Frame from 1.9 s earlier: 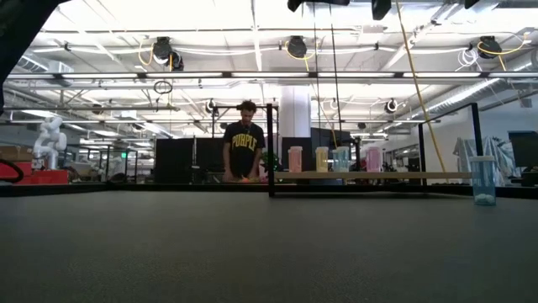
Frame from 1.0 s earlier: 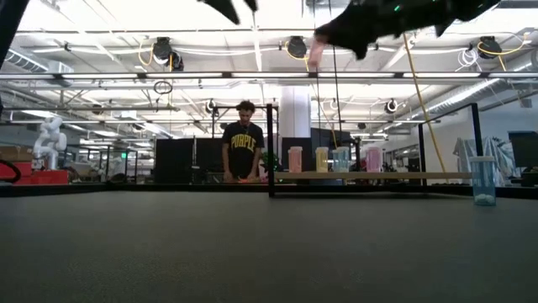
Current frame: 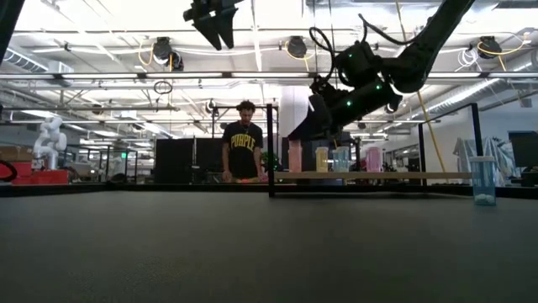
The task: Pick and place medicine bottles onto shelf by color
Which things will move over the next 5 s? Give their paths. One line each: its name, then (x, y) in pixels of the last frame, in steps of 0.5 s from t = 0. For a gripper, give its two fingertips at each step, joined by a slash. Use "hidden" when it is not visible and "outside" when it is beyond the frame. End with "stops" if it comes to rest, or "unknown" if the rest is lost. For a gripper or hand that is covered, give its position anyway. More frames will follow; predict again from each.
left gripper: (220, 51)/(231, 49) (221, 51)/(232, 49) (226, 47)/(238, 44) (241, 33)/(256, 26) outside outside outside outside outside outside outside
right gripper: (288, 137)/(293, 140) (289, 142)/(295, 144) (288, 128)/(305, 133) (319, 54)/(324, 66) (362, 15)/(361, 34) outside outside outside outside outside outside

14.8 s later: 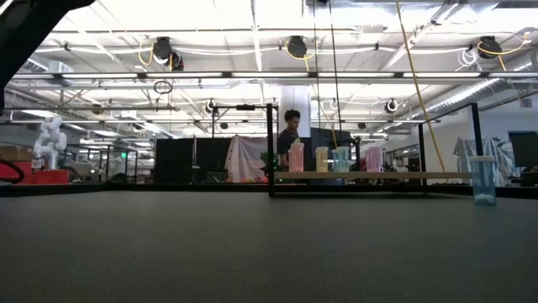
small yellow medicine bottle: hidden (330, 41) (327, 119) (326, 145) (325, 153) (326, 155) (327, 157) (328, 162) stops
left gripper: outside (276, 14)/(290, 0) (261, 24)/(278, 15) (254, 30)/(271, 23) (249, 35)/(267, 30) (249, 36)/(266, 30) (249, 35)/(267, 29) (248, 36)/(267, 29) (247, 36)/(266, 30) (246, 37)/(264, 33) (244, 37)/(261, 36)
right gripper: outside (329, 24)/(335, 28) (321, 105)/(326, 107) (320, 133)/(325, 134) (320, 143)/(325, 144) (320, 136)/(326, 141) (321, 132)/(330, 138) (323, 137)/(335, 143) (323, 144)/(338, 150) (322, 155)/(337, 160) (321, 165)/(336, 170)

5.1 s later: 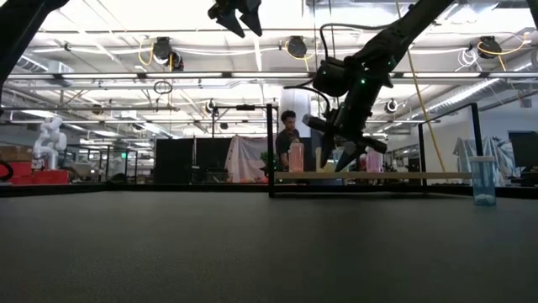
small yellow medicine bottle: (329, 166) (332, 147) (335, 83) hidden hidden hidden hidden hidden hidden hidden hidden
left gripper: (244, 37)/(261, 36) (246, 36)/(263, 34) (253, 33)/(271, 25) outside outside outside outside outside outside outside outside
right gripper: (321, 167)/(335, 172) (323, 147)/(339, 146) (326, 82)/(341, 86) outside outside outside outside outside outside outside outside

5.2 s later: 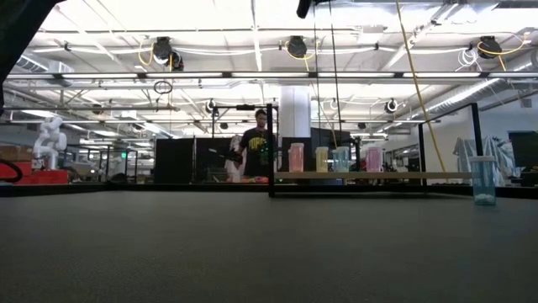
small yellow medicine bottle: hidden hidden hidden hidden hidden (350, 26) (336, 70) (349, 102) (328, 133) (323, 157) (323, 158)
left gripper: outside outside outside outside outside (295, 57)/(312, 41) (243, 61)/(258, 51) (215, 83)/(230, 81) (220, 114)/(236, 110) (222, 111)/(237, 109) (224, 109)/(239, 107)
right gripper: outside outside outside outside outside (346, 16)/(354, 20) (330, 54)/(338, 63) (342, 87)/(348, 93) (322, 117)/(328, 121) (317, 144)/(323, 147) (319, 146)/(324, 149)

